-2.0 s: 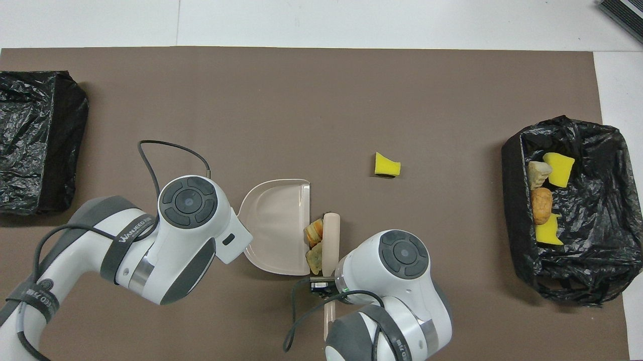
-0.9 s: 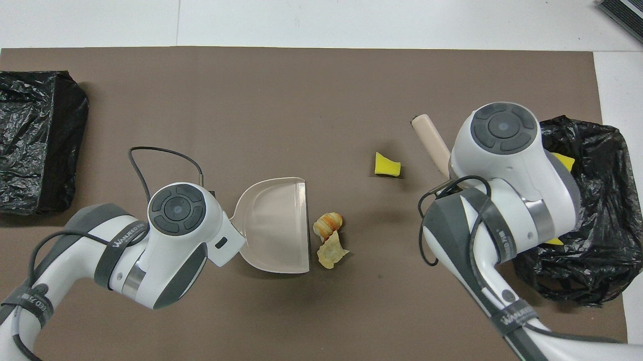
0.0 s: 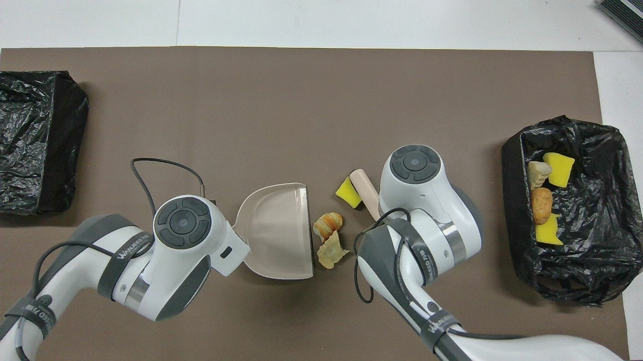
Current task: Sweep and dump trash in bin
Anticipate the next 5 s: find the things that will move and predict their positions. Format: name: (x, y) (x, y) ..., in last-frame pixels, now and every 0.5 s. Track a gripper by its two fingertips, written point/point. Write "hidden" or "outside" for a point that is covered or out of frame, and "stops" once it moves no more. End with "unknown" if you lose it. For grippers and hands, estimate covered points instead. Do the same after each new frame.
beige dustpan: (267, 233) (267, 233) (265, 234) (265, 234) (265, 234) (265, 233) (264, 230) (255, 214) (216, 179) (112, 128) (8, 110)
beige hand brush: (387, 223) (364, 256) (312, 255) (318, 257) (356, 280) (326, 287) (304, 281) (340, 279) (373, 289) (344, 300) (312, 304)
yellow sponge piece: (349, 192) (336, 214) (277, 214) (267, 213) (267, 213) (267, 212) (267, 210) (258, 194) (219, 159) (113, 108) (5, 92)
small striped croissant: (328, 225) (323, 230) (264, 250) (261, 251) (261, 251) (260, 250) (258, 246) (249, 230) (212, 197) (113, 152) (3, 139)
pale bread piece: (332, 252) (329, 258) (315, 263) (314, 264) (314, 264) (305, 260) (284, 248) (282, 234) (244, 199) (146, 151) (33, 137)
robot's left gripper: (214, 240)/(213, 227) (214, 242)/(213, 229) (213, 243)/(212, 230) (213, 243)/(212, 230) (213, 243)/(212, 230) (212, 243)/(212, 230) (211, 235)/(211, 221) (195, 215)/(195, 202) (132, 173)/(130, 159) (33, 147)/(28, 131) outside
robot's right gripper: (398, 235)/(389, 240) (373, 273)/(364, 276) (318, 275)/(308, 276) (315, 272)/(304, 273) (372, 307)/(361, 308) (322, 307)/(312, 305) (313, 301)/(302, 300) (379, 311)/(366, 312) (394, 325)/(382, 326) (345, 332)/(333, 332) (312, 332)/(301, 331)

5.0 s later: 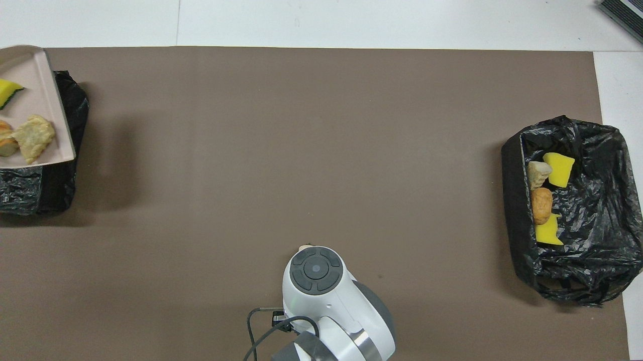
beige dustpan: (8, 110) hidden (1, 108) (1, 108) hidden (24, 102) (157, 126) (224, 133) (278, 137) (303, 156) (304, 158)
beige hand brush: (311, 304) (313, 297) (315, 289) stops
yellow sponge piece: (5, 92) hidden hidden hidden (20, 137) (20, 137) hidden hidden (20, 137) stops
small striped croissant: (3, 139) hidden hidden hidden (27, 185) stops
pale bread piece: (33, 137) hidden (3, 160) (10, 165) stops
robot's left gripper: outside outside outside outside outside outside (91, 138)/(89, 123) (198, 169)/(186, 161) (279, 180)/(266, 177) (312, 197)/(299, 198) (320, 186)/(286, 188)
robot's right gripper: (312, 331)/(301, 331) (310, 323)/(299, 323) (318, 313)/(308, 313) (321, 308)/(310, 309) (322, 306)/(312, 306) (331, 304)/(301, 305) (348, 282)/(306, 280) (418, 229)/(374, 229) (501, 185)/(457, 190) (590, 171)/(538, 176) (639, 176)/(577, 182)

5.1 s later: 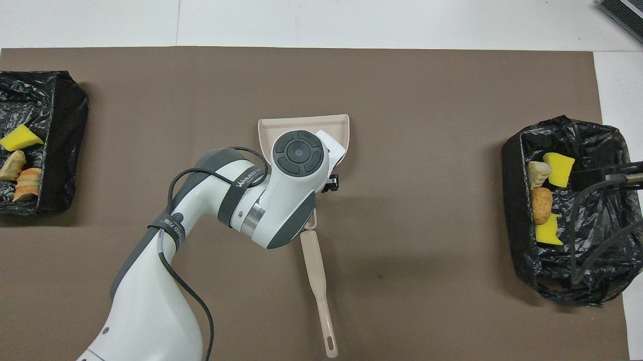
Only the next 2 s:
robot's left gripper: (319, 183)/(283, 185) (251, 158)/(211, 154) (148, 136)/(102, 128) (96, 157)/(42, 146) (67, 183)/(12, 173)

